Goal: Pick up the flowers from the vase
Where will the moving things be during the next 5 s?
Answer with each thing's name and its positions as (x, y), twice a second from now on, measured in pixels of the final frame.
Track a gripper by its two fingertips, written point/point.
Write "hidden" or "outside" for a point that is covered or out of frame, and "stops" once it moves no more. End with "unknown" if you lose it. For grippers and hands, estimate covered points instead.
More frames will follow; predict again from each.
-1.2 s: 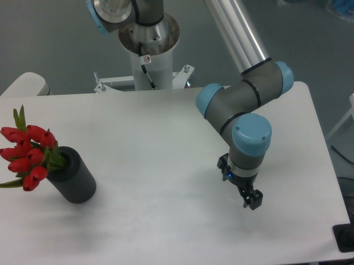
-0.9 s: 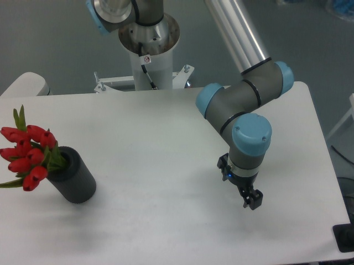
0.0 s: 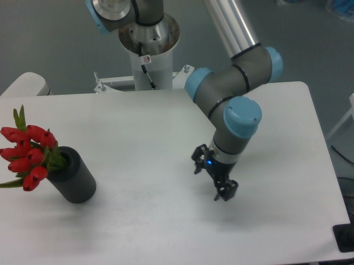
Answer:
red tulip bouquet: (40, 160) (40, 160) (40, 160) (40, 160) (40, 160) (39, 161) (37, 159) (42, 159) (53, 158) (67, 151) (81, 139)
dark cylindrical vase: (71, 175) (71, 175) (71, 175) (71, 175) (71, 175) (70, 177) (70, 178) (74, 176) (82, 175) (86, 177) (86, 177)
gripper: (214, 197)/(195, 173) (167, 186)/(150, 161) (126, 173)/(109, 145) (93, 168)/(78, 138) (70, 167)/(59, 136) (51, 170)/(42, 137) (41, 171)/(35, 149) (42, 165)/(41, 160) (55, 167)/(52, 161) (63, 159)/(60, 153) (70, 150)/(67, 144)

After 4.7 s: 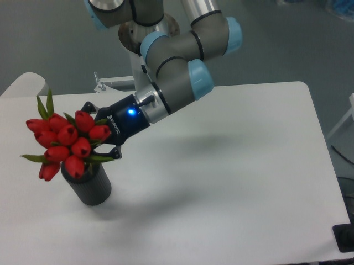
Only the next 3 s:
red tulip bouquet: (71, 147) (86, 136) (126, 130) (177, 170) (215, 198) (226, 198) (219, 199)
gripper: (66, 156)/(63, 150) (74, 149)/(70, 142) (107, 149)/(102, 142) (162, 185)/(157, 180) (218, 203)/(215, 201) (233, 197)/(231, 195) (223, 197)/(221, 195)

